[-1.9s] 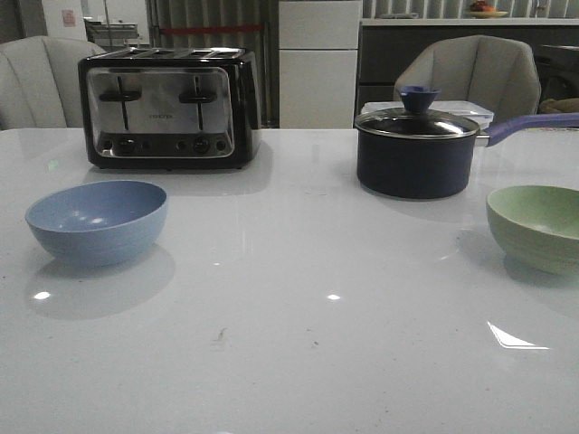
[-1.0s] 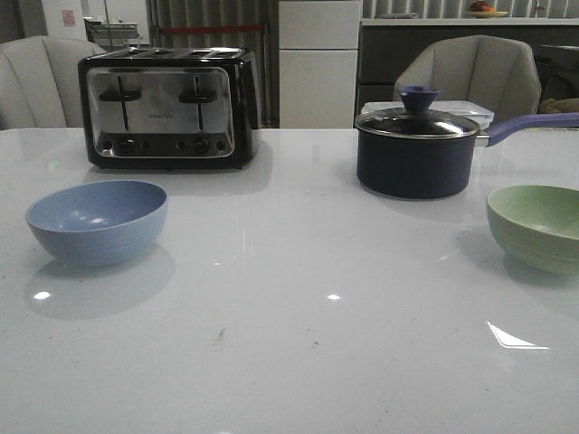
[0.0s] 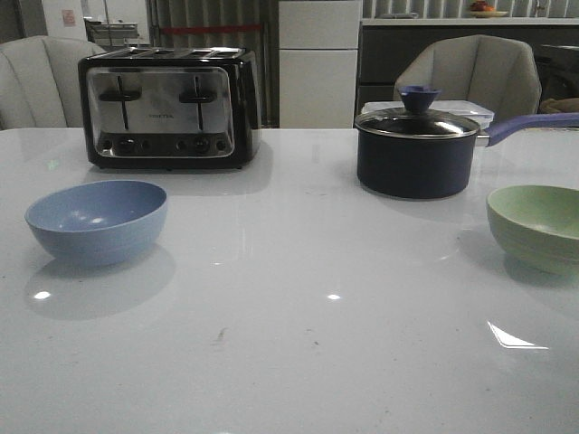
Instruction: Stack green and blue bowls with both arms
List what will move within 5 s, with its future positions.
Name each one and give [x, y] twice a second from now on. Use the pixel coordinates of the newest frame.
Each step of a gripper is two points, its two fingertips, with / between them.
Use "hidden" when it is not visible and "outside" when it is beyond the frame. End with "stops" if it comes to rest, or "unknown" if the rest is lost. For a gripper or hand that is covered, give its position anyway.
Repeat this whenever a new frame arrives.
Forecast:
green bowl: [552, 230] [552, 230] [552, 230] [552, 230] [552, 230] [551, 228] [549, 227] [485, 234] [382, 247] [300, 263] [300, 289]
robot's right gripper: outside outside outside outside outside outside outside [547, 178]/[567, 178] [361, 190]/[378, 186] [347, 255]/[363, 250] [336, 246]/[370, 237]

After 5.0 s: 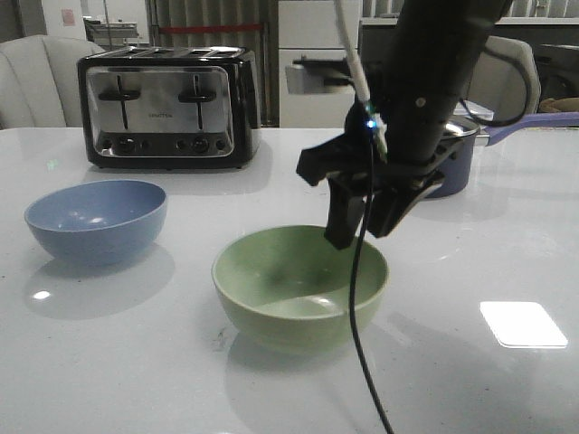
blue bowl: [97, 222] [97, 222] [97, 222] [97, 222] [97, 222] [98, 222] [102, 221] [137, 162] [193, 157] [249, 211] [304, 265]
robot's left gripper: outside outside outside outside outside [27, 204]/[70, 206] [51, 228]/[67, 228] [69, 167]/[80, 168] [198, 124]/[209, 126] [244, 209]/[255, 212] [240, 238]/[269, 248]
robot's right gripper: [336, 248]/[370, 238] [385, 82]/[429, 77] [549, 55]/outside [559, 63]/outside stops

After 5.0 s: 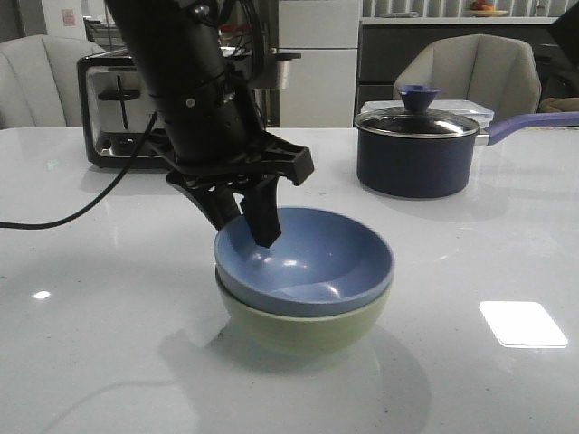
robot's left gripper: [240, 239]/[269, 248] [182, 77]/[222, 82] outside outside outside outside outside outside outside stops
robot's right gripper: [557, 60]/outside [553, 54]/outside [545, 39]/outside outside outside outside outside outside outside outside outside

